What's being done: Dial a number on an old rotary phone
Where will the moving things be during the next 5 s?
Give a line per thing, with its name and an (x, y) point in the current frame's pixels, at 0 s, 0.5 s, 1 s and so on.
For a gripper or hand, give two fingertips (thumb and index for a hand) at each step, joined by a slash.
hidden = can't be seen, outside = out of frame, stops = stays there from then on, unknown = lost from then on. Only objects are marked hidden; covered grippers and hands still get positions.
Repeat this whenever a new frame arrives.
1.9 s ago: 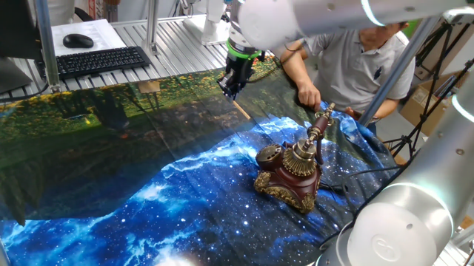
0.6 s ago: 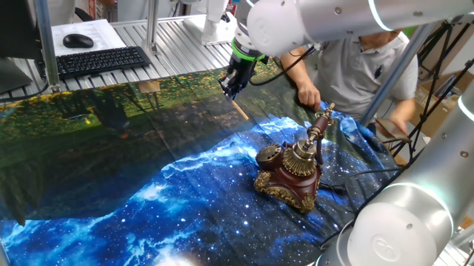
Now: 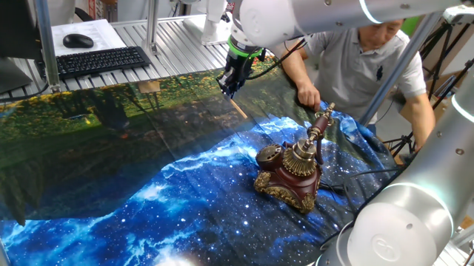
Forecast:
wooden stick: (238, 107) (242, 111) (247, 115) (250, 117) (250, 121) (249, 120) (248, 120) (247, 119) (247, 119) (249, 120) (251, 121)
hand on the left: (319, 103)/(317, 110) (319, 103)/(317, 110) (318, 102)/(316, 109) (318, 101)/(316, 108) (318, 97)/(314, 104) (318, 97)/(314, 104) (318, 97)/(314, 104) (318, 97)/(314, 104) (319, 102)/(317, 108) (319, 102)/(316, 109) (304, 120)/(295, 125)
hand on the right: (413, 155)/(416, 166) outside outside (320, 87)/(317, 96) (315, 98)/(312, 104) (315, 98)/(312, 104) (315, 98)/(312, 104) (315, 98)/(312, 104) (323, 132)/(325, 147) (320, 155)/(322, 173) (319, 165)/(319, 181)
gripper: (227, 98)/(228, 97) (234, 101)/(235, 100) (241, 106)/(242, 105) (240, 110)/(242, 109) (239, 112)/(240, 111) (238, 111)/(239, 110) (237, 111)/(239, 110) (237, 111)/(239, 110) (238, 111)/(239, 110) stops

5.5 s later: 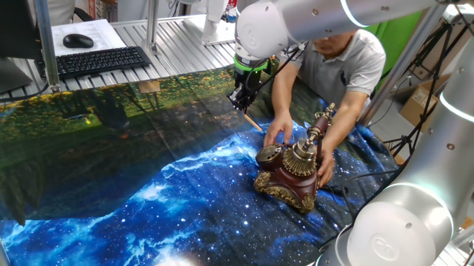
wooden stick: (253, 122) (253, 123) (256, 123) (261, 126) (267, 129) (271, 132) (272, 132) stops
hand on the left: (287, 142)/(270, 146) (288, 143)/(270, 146) (290, 139)/(273, 143) (291, 138)/(274, 143) (292, 136)/(276, 143) (293, 135)/(277, 143) (296, 134)/(280, 142) (298, 133)/(284, 142) (301, 132)/(287, 142) (304, 132)/(294, 141) (306, 132)/(295, 141)
hand on the right: (318, 173)/(318, 187) (318, 174)/(317, 188) (316, 175)/(315, 191) (316, 176)/(315, 192) (315, 176)/(315, 193) (315, 177)/(315, 194) (313, 168)/(315, 183) (312, 158)/(315, 172) (311, 154)/(315, 166) (311, 157)/(316, 171) (311, 158)/(316, 172)
gripper: (241, 113)/(243, 112) (242, 114)/(243, 113) (245, 113)/(246, 112) (256, 114)/(257, 113) (261, 119)/(262, 118) (263, 123)/(264, 122) stops

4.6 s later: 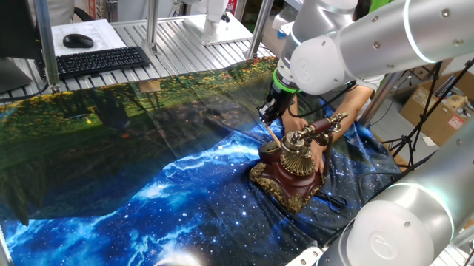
wooden stick: (273, 135) (272, 136) (271, 137) (268, 139) (266, 140) (263, 141) (261, 142) (258, 143) (256, 144) stops
gripper: (264, 125)/(266, 124) (264, 125)/(265, 124) (262, 127)/(264, 126) (259, 129)/(261, 128) (258, 130)/(259, 130) (255, 132)/(257, 131) (252, 133)/(254, 132) (249, 134)/(251, 133) stops

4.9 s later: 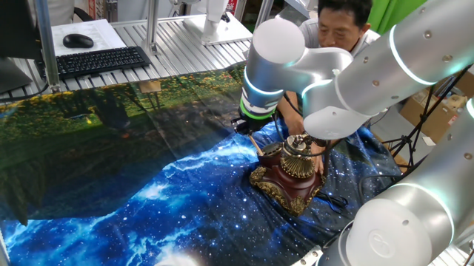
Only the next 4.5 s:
wooden stick: (255, 144) (254, 144) (252, 144) (247, 145) (244, 145) (243, 140) (242, 137) (241, 135) (240, 134) (234, 144)
hand on the right: (312, 159)/(317, 173) (312, 159)/(317, 173) (312, 159)/(317, 173) (312, 159)/(317, 173) (312, 159)/(317, 173) (312, 159)/(317, 173) (312, 158)/(317, 171) (313, 157)/(316, 169) (313, 156)/(316, 167) (319, 129)/(317, 140)
gripper: (246, 135)/(248, 134) (246, 134)/(248, 134) (245, 134)/(247, 133) (239, 136)/(241, 136) (239, 137)/(241, 136) (236, 132)/(238, 132) (235, 131)/(237, 130) (235, 131)/(236, 130) (233, 128)/(235, 128) (233, 126)/(235, 126)

